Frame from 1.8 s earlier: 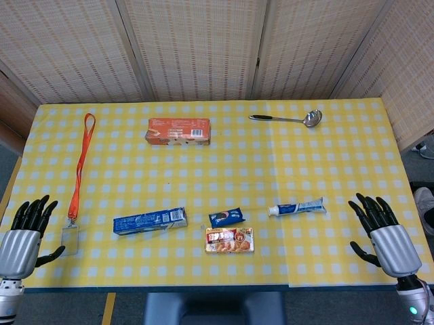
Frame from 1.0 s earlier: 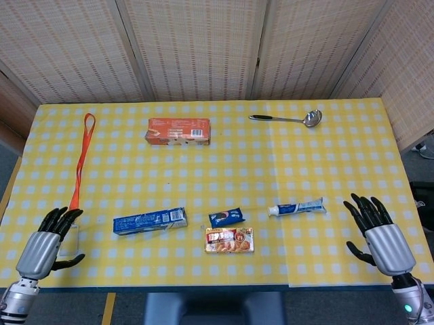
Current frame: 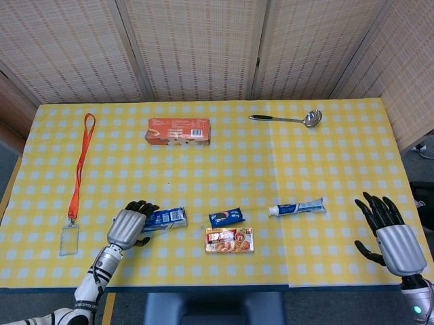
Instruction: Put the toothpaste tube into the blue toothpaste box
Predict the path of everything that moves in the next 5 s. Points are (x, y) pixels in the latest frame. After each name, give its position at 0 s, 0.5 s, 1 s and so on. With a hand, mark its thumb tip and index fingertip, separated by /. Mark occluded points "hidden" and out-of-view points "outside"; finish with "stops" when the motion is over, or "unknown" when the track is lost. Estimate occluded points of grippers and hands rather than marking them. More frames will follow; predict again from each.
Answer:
blue toothpaste box: (150, 221) (150, 221) (149, 223) (150, 225) (148, 226) (143, 222) (133, 217) (124, 214) (121, 213) (123, 214) (135, 216)
toothpaste tube with white cap: (297, 208) (297, 208) (297, 208) (297, 208) (297, 208) (297, 208) (297, 208) (297, 208) (295, 207) (287, 202) (278, 198)
left robot hand: (149, 238)/(159, 207) (155, 234)/(163, 208) (157, 232)/(165, 209) (159, 232)/(166, 210) (157, 232)/(164, 210) (152, 229)/(158, 206) (143, 224)/(148, 201) (135, 221)/(138, 198) (133, 221)/(135, 198) (135, 221)/(138, 199) (145, 224)/(147, 202)
right robot hand: (355, 242)/(355, 200) (361, 239)/(362, 197) (364, 239)/(366, 196) (361, 239)/(364, 196) (351, 231)/(350, 197) (327, 219)/(319, 193) (305, 215)/(294, 194) (292, 216)/(283, 199) (285, 215)/(277, 201) (279, 210)/(275, 196) (274, 203)/(274, 188)

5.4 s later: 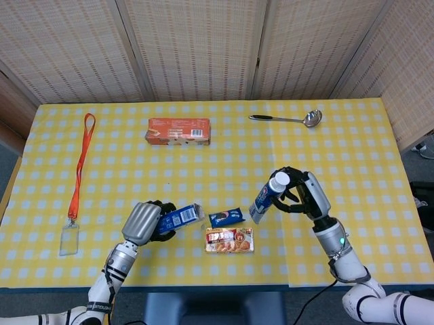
blue toothpaste box: (168, 223) (180, 224) (181, 222) (186, 221) (192, 220) (193, 217) (193, 213) (190, 212) (189, 212) (186, 210) (186, 210)
toothpaste tube with white cap: (268, 196) (252, 194) (250, 188) (247, 186) (248, 182) (249, 179) (249, 177) (252, 173) (252, 171) stops
left robot hand: (175, 232)/(175, 209) (188, 233)/(186, 209) (190, 231)/(189, 207) (195, 229)/(195, 206) (201, 229)/(200, 206) (202, 227)/(201, 203) (202, 223)/(199, 199) (200, 222)/(197, 198) (199, 222)/(196, 198) (197, 218)/(193, 195) (197, 217)/(194, 195)
right robot hand: (273, 198)/(272, 179) (258, 194)/(254, 178) (258, 186)/(252, 173) (255, 183)/(248, 170) (257, 179)/(249, 166) (257, 177)/(249, 164) (257, 175)/(249, 163) (260, 170)/(252, 159) (262, 168)/(255, 157) (261, 168)/(256, 157) (263, 165)/(258, 155)

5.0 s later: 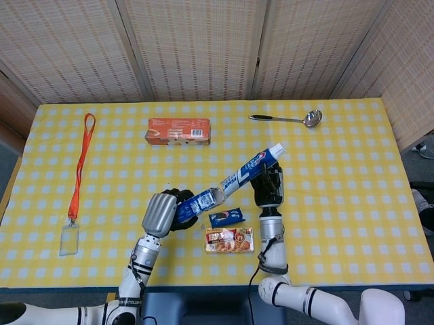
blue toothpaste box: (186, 210) (187, 208) (182, 202) (177, 198) (176, 200) (179, 202) (184, 205) (184, 204) (182, 202) (180, 201) (177, 197)
toothpaste tube with white cap: (252, 169) (245, 172) (236, 173) (228, 174) (230, 175) (235, 177) (239, 179) (231, 183) (222, 188) (219, 191) (215, 186)
left robot hand: (197, 217)/(194, 195) (197, 216)/(193, 193) (193, 210)/(187, 188) (189, 205)/(181, 183) (188, 206)/(183, 185) (189, 209)/(187, 187) (191, 212)/(192, 191) (191, 212)/(192, 190) (189, 210)/(190, 188) (188, 210)/(188, 189) (187, 205)/(184, 185)
right robot hand: (263, 165)/(258, 155) (256, 168)/(252, 158) (248, 172)/(245, 161) (241, 175)/(239, 164) (243, 175)/(242, 164) (248, 176)/(246, 165) (248, 178)/(247, 167) (239, 182)/(238, 170) (230, 186)/(230, 174) (225, 191)/(222, 179) (222, 191)/(217, 172)

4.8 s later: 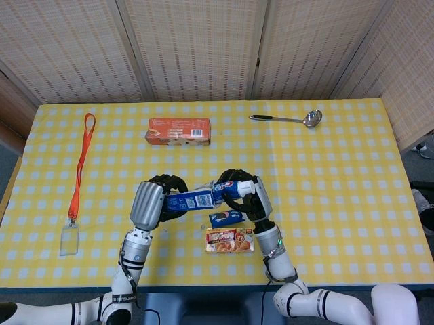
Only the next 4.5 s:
blue toothpaste box: (179, 202) (175, 191) (167, 186) (157, 182) (168, 188) (172, 186) (173, 185) (160, 192) (134, 209) (117, 219)
toothpaste tube with white cap: (218, 193) (211, 177) (199, 168) (185, 165) (198, 174) (191, 176) hidden hidden hidden hidden
left robot hand: (186, 211)/(187, 190) (189, 198)/(179, 178) (182, 191)/(168, 171) (172, 188)/(156, 169) (182, 194)/(171, 175) (186, 192)/(174, 172) (185, 192)/(174, 172) (172, 199)/(163, 180) (142, 217)/(141, 198) (129, 226)/(127, 209)
right robot hand: (224, 195)/(218, 182) (220, 186)/(216, 156) (239, 188)/(226, 179) (244, 191)/(239, 184) (248, 187)/(235, 152) (233, 195)/(220, 160) (223, 200)/(209, 169) (258, 186)/(248, 159) (312, 206)/(302, 173) (346, 221)/(341, 187)

